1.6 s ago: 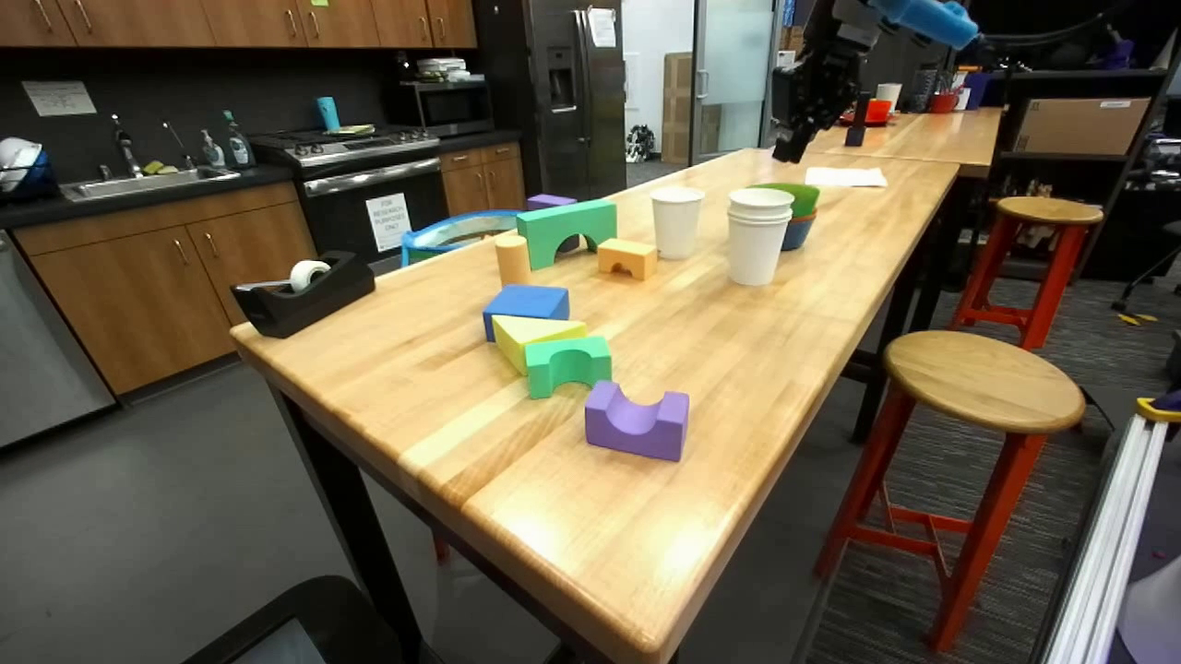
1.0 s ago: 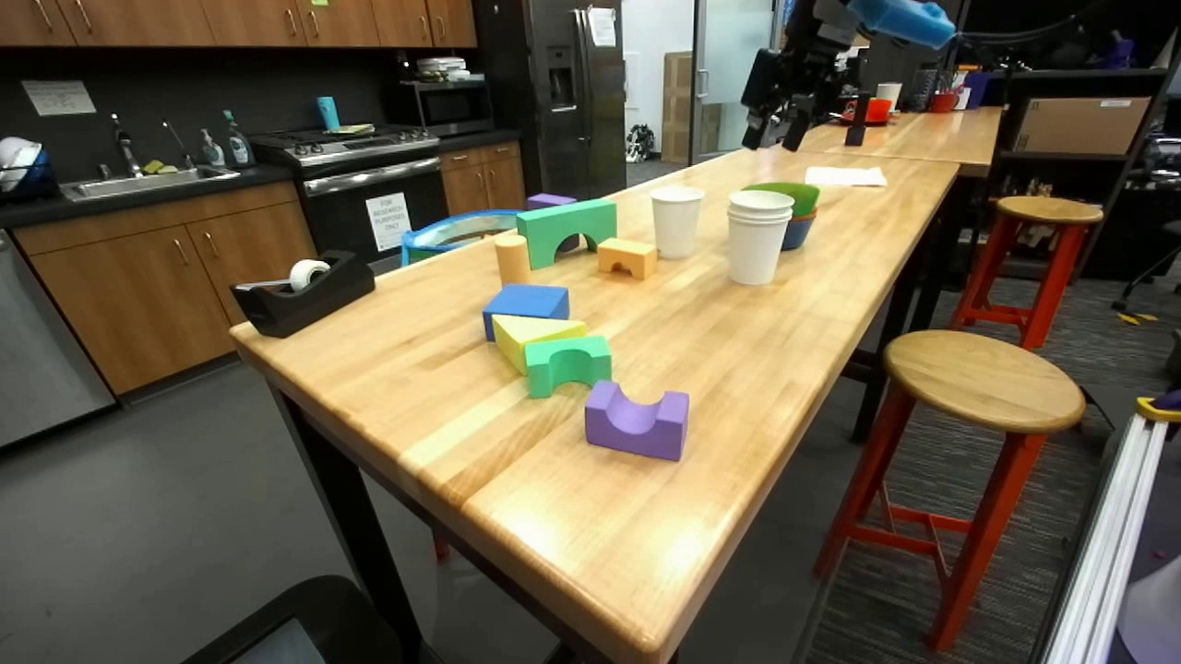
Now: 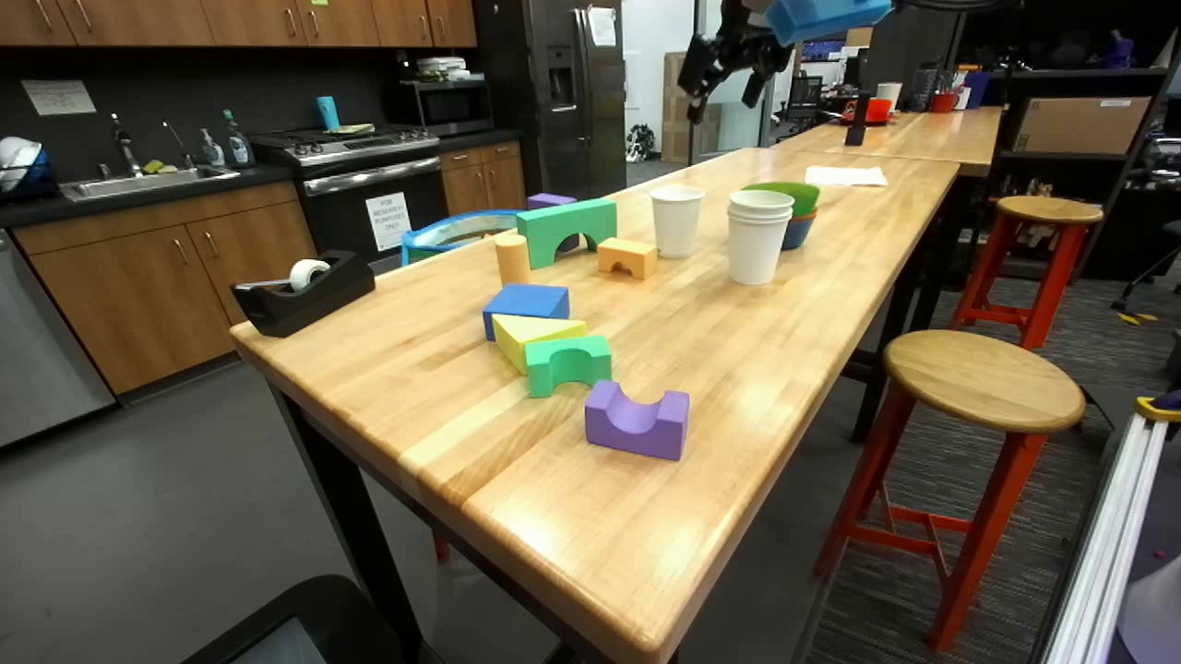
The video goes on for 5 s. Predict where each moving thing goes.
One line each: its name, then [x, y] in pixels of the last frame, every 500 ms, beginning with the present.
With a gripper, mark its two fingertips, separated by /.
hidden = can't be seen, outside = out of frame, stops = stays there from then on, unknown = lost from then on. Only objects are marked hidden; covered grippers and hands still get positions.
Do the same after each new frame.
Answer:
gripper: [744, 107]/[695, 122] [745, 112]/[695, 128] [745, 157]/[699, 163] [762, 154]/[715, 151] [751, 164]/[704, 161] [741, 165]/[694, 164] [735, 175]/[687, 175] [732, 188]/[685, 189] [729, 190]/[684, 191] [724, 196]/[683, 196] [717, 200]/[686, 201]

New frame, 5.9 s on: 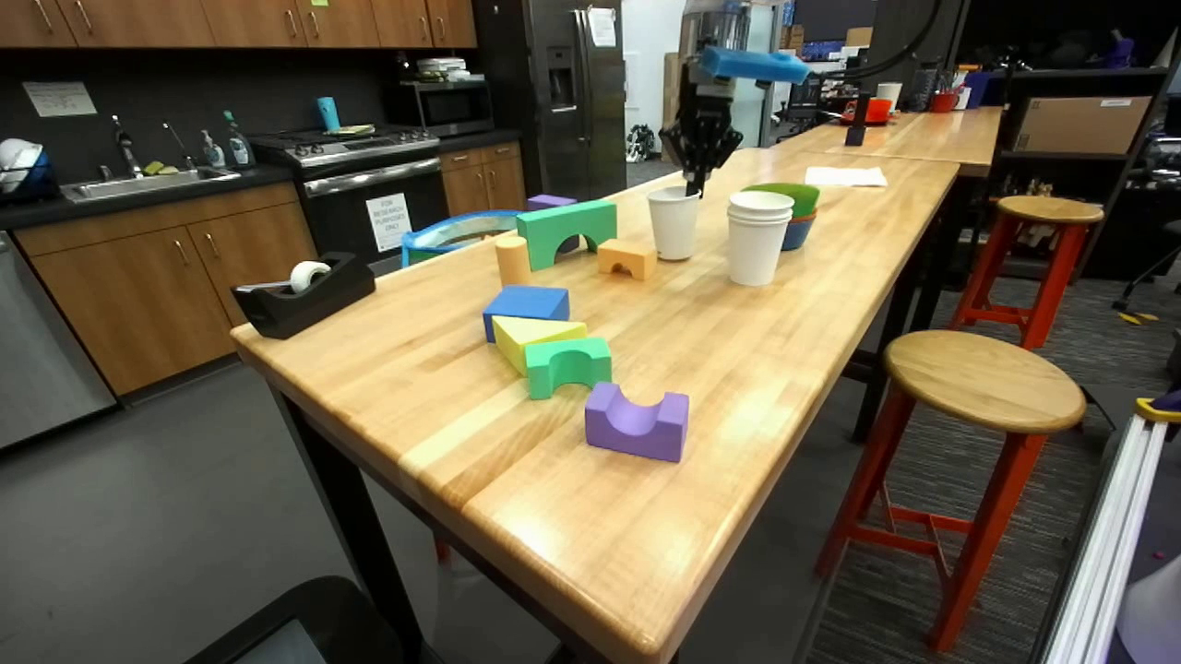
white paper cup: [674, 221] [683, 179] [716, 125] [738, 130] [759, 135] [776, 140] [772, 148] [768, 156] [766, 162] stops
gripper: [695, 199]/[693, 199] [705, 152]/[703, 152] [739, 100]/[737, 99] [776, 85]/[775, 84] [799, 96]/[798, 95] [802, 123]/[801, 122] [805, 133]/[803, 133] [797, 133]/[796, 132] [785, 139]/[784, 138] stops

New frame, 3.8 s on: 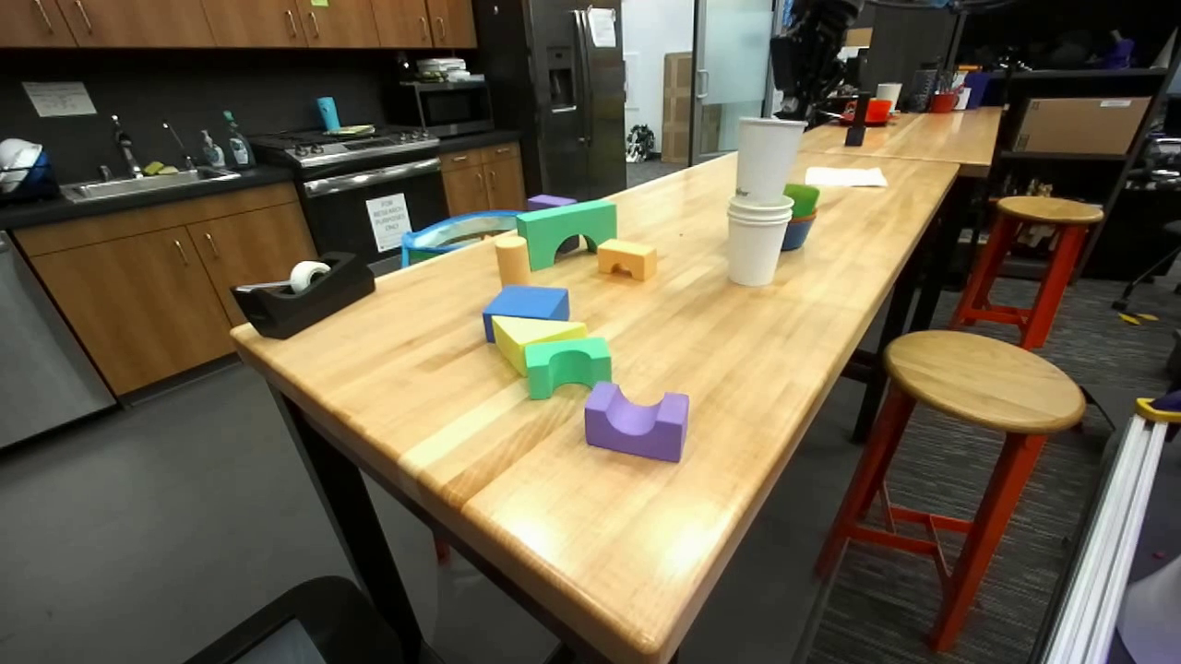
white paper cup: [766, 160] [766, 165] [767, 169] [768, 174] [766, 184] [770, 200] [773, 218] stops
gripper: [789, 136]/[788, 136] [783, 139]/[782, 139] [788, 143]/[787, 143] [791, 149]/[790, 149] [789, 158]/[787, 158] [794, 173]/[792, 172] [802, 191]/[794, 189] [814, 187]/[785, 182] [814, 154]/[775, 143] [815, 106]/[780, 89] [812, 93]/[785, 75]

